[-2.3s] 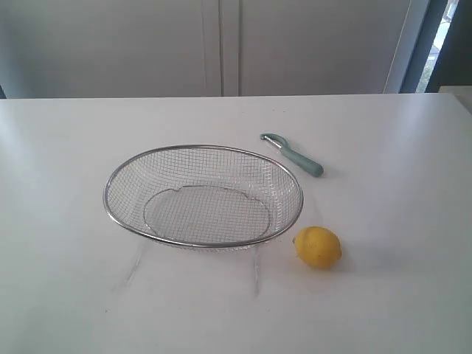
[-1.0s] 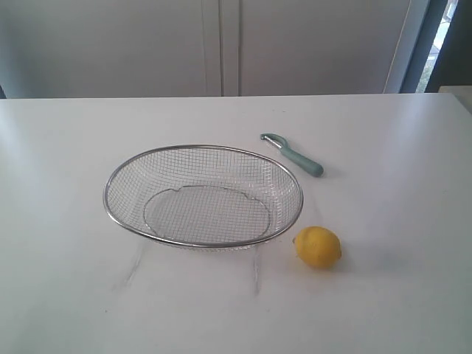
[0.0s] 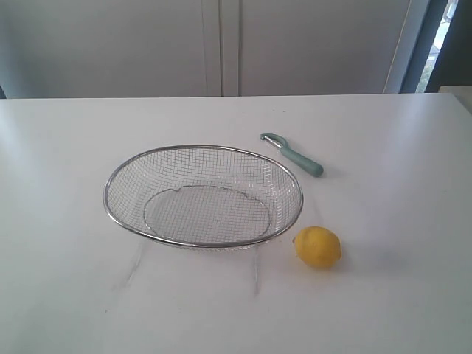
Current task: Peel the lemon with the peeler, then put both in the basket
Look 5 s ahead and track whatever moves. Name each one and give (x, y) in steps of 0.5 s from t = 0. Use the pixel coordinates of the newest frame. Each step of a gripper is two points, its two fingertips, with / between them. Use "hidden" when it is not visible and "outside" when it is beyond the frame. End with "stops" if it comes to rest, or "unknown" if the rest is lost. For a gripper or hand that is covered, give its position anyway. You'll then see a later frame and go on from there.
robot's right gripper: outside outside outside outside outside (418, 94)/(419, 94) (353, 115)/(353, 115) (296, 138)/(305, 128) (292, 154)/(308, 133) (292, 160)/(308, 142) (292, 167)/(308, 150)

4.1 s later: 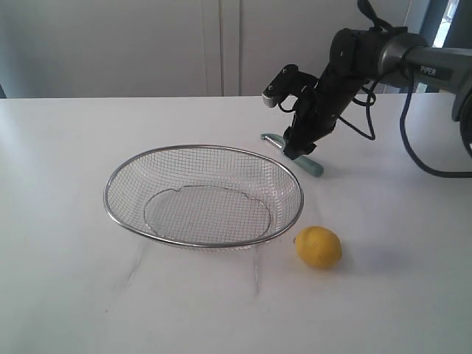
teal-handled peeler: (294, 156) (298, 154) (302, 153) (290, 141) (260, 123) (257, 151) (255, 164) (259, 136) (293, 123) (361, 182) (410, 222)
robot's right gripper: (292, 155)/(308, 135) (292, 161)/(308, 142) (293, 167)/(307, 151) (313, 126)/(324, 119) (255, 138)/(266, 135) (256, 169)/(266, 165) (255, 169)/(266, 164) (256, 139)/(267, 134) (304, 133)/(316, 125) (379, 206)/(396, 194) (422, 252)/(444, 243)

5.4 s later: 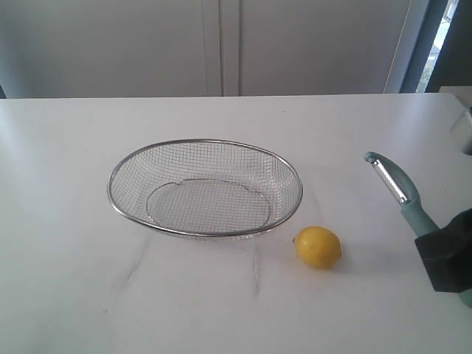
teal-handled peeler: (423, 226) (423, 226) (423, 226) (423, 226) (422, 219) (422, 216) hidden hidden hidden hidden hidden
robot's left gripper: outside outside outside outside outside (106, 190)/(108, 192) (283, 180)/(284, 184) (377, 163)/(373, 202) (390, 144)/(386, 217) (367, 152)/(368, 219) (363, 169)/(365, 234)
robot's right gripper: (423, 250)/(445, 242) (423, 250)/(445, 242) (423, 250)/(445, 242) (423, 250)/(445, 242) (420, 240)/(442, 232) (419, 236)/(442, 229) outside outside stops

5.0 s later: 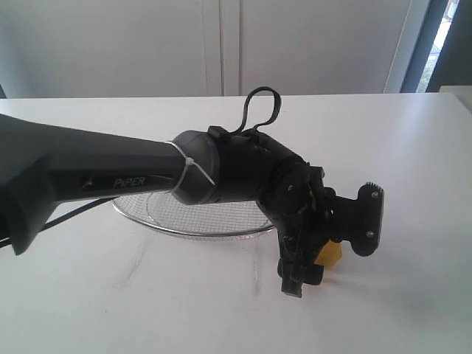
teal-handled peeler: hidden hidden hidden hidden (406, 162) (299, 195) (246, 198) (229, 206) (213, 214) (241, 176) (270, 149)
yellow lemon: (318, 247) (317, 252) (313, 234) (256, 149) (122, 179) (106, 169) (125, 156) (136, 163) (147, 170) stops
robot's left gripper: (363, 169)/(365, 234) (364, 172)/(369, 236) (368, 175)/(372, 228) (267, 35)/(293, 102) (88, 104)/(108, 170) (79, 74)/(117, 133) (97, 64)/(140, 110) (126, 91)/(165, 133) stops
robot's right gripper: outside outside outside outside (414, 215)/(437, 210) (286, 207)/(300, 202) (210, 239)/(224, 235) (202, 241)/(216, 238) (207, 234)/(221, 230) (244, 176)/(259, 175) (270, 160)/(285, 158)

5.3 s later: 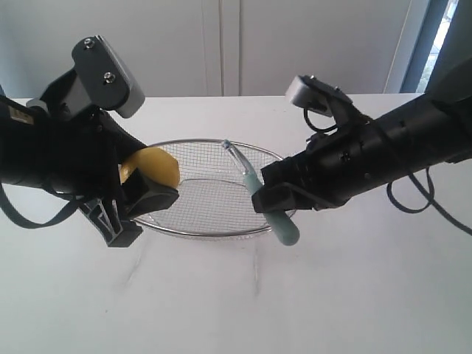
teal-handled peeler: (261, 194) (209, 235) (200, 228) (221, 193) (247, 160) (256, 178) (229, 223) (199, 245) (195, 243) (207, 217) (221, 188)
robot's right gripper: (256, 205)/(271, 204) (193, 255)/(208, 252) (190, 247)/(204, 244) (214, 203)/(228, 202) (249, 171)/(263, 169) (261, 189)/(275, 187) (221, 242)/(236, 239) (193, 261)/(208, 258) (191, 255)/(206, 251) (192, 251)/(207, 246) (206, 228)/(221, 224)

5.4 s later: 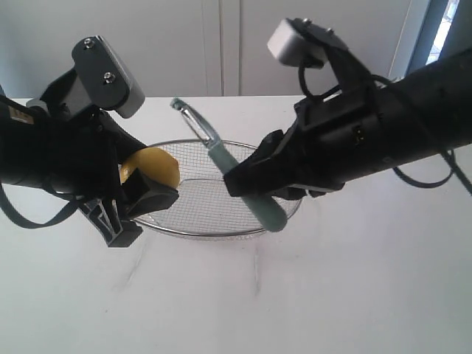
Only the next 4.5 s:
teal-handled peeler: (231, 166) (300, 163) (240, 220) (218, 229) (196, 237) (204, 229) (219, 198) (269, 154) (319, 111) (339, 99)
robot's right gripper: (229, 186)/(244, 180) (294, 177)/(311, 174) (234, 231)/(250, 229) (195, 263)/(211, 258) (189, 252)/(205, 247) (198, 242)/(214, 238) (216, 200)/(232, 195) (236, 168)/(252, 164) (327, 100)/(345, 96) (342, 105)/(360, 99)

